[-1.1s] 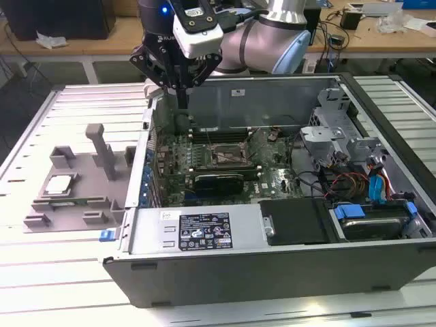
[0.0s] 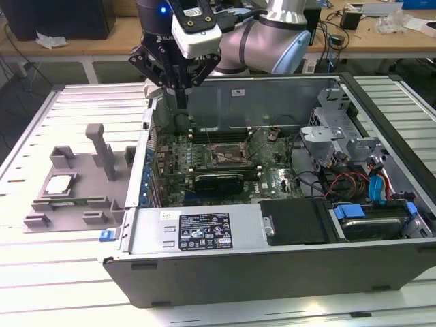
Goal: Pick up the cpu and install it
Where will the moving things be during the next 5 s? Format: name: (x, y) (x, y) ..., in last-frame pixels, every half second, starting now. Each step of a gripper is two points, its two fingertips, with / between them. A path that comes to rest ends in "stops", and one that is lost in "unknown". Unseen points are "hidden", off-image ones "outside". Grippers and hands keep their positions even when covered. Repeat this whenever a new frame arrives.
gripper: (184, 106)/(183, 106) (179, 106)/(179, 106) (177, 106)/(176, 106) (173, 106)/(173, 106) (169, 106)/(169, 106) (165, 107)/(165, 107) (161, 107)/(161, 107) (154, 107)/(154, 107) (145, 107)/(144, 107) (140, 107)/(139, 107) (132, 107)/(132, 107)

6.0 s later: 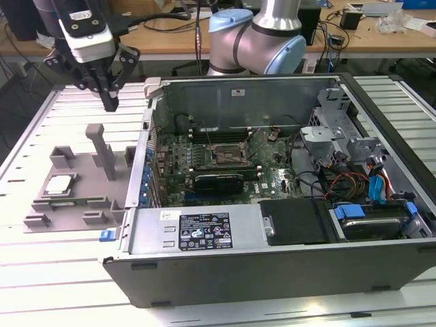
gripper: (113, 108)/(112, 108) (99, 110)/(99, 110) (91, 112)/(91, 112) (82, 115)/(81, 115) (73, 118)/(73, 118) (69, 124)/(69, 124) (66, 129)/(65, 129) (62, 136)/(61, 136) stops

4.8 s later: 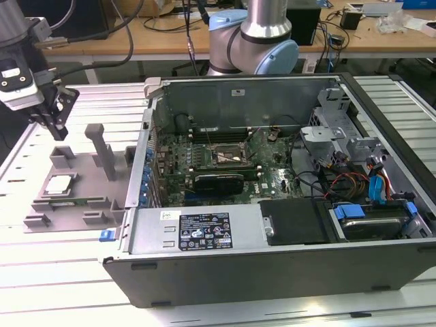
gripper: (61, 136)/(61, 136) (59, 141)/(59, 141) (58, 145)/(57, 145) (54, 149)/(54, 149) (53, 151)/(52, 151) (51, 154)/(51, 154) (52, 158)/(52, 158) (55, 163)/(54, 163) (57, 171)/(57, 171) (57, 175)/(57, 175) (56, 179)/(56, 179)

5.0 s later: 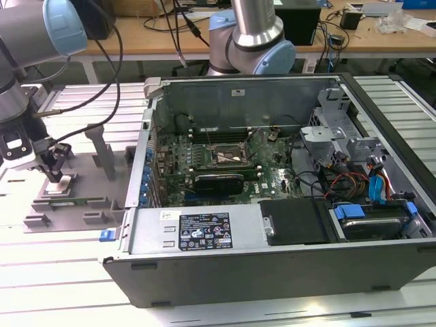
gripper: (56, 179)/(56, 179) (56, 181)/(55, 181) (56, 181)/(55, 181) (60, 181)/(51, 181) (64, 180)/(46, 180) (65, 181)/(46, 180) (67, 180)/(45, 181) (68, 180)/(47, 181) (67, 181)/(45, 182) stops

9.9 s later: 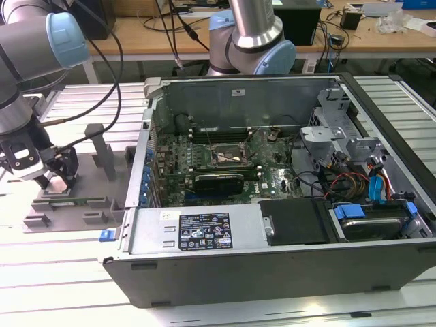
square silver CPU: (59, 185) (59, 185) (58, 183) (54, 179) (49, 173) (45, 166) (41, 161) (39, 156) (36, 151) (33, 146) (31, 143)
gripper: (70, 183)/(46, 185) (69, 184)/(47, 185) (69, 183)/(47, 183) (65, 177)/(43, 178) (61, 171)/(39, 172) (57, 164)/(34, 165) (53, 158)/(30, 159) (51, 154)/(27, 155) (48, 150)/(24, 151) (46, 146)/(21, 147) (43, 142)/(18, 143)

